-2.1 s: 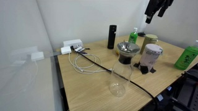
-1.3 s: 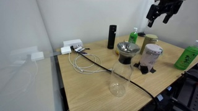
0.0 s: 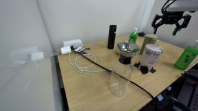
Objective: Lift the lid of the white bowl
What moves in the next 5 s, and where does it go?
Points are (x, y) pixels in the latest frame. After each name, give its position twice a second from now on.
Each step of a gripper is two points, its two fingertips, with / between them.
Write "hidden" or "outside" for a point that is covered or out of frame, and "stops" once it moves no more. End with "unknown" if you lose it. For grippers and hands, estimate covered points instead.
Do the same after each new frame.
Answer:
gripper: (172, 35)/(155, 34) (172, 35)/(155, 34) (173, 42)/(156, 38) (170, 42)/(153, 37) (169, 44)/(153, 39) (169, 47)/(153, 42) (167, 48)/(152, 43) (166, 49)/(152, 44) (166, 49)/(152, 45) (166, 50)/(152, 46) (160, 50)/(155, 48)

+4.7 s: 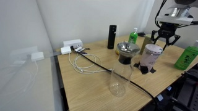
gripper: (163, 50)/(153, 47) (158, 48)/(155, 47) (158, 49)/(158, 49) (160, 49)/(156, 48) (163, 49)/(152, 46) (159, 49)/(154, 47) (159, 48)/(153, 47) (157, 47)/(154, 45) (157, 46)/(154, 45) (157, 45)/(153, 44) (157, 44)/(153, 43)

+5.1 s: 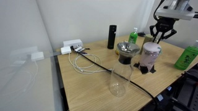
gripper: (157, 44)/(153, 43) (157, 43)/(153, 42) (157, 42)/(153, 41) (156, 41)/(153, 40) (157, 41)/(153, 40) stops

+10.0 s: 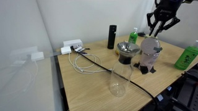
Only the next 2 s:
gripper: (154, 36)/(150, 35) (153, 34)/(149, 32) (153, 28)/(149, 27) (163, 24)/(158, 22) (168, 24)/(159, 22)

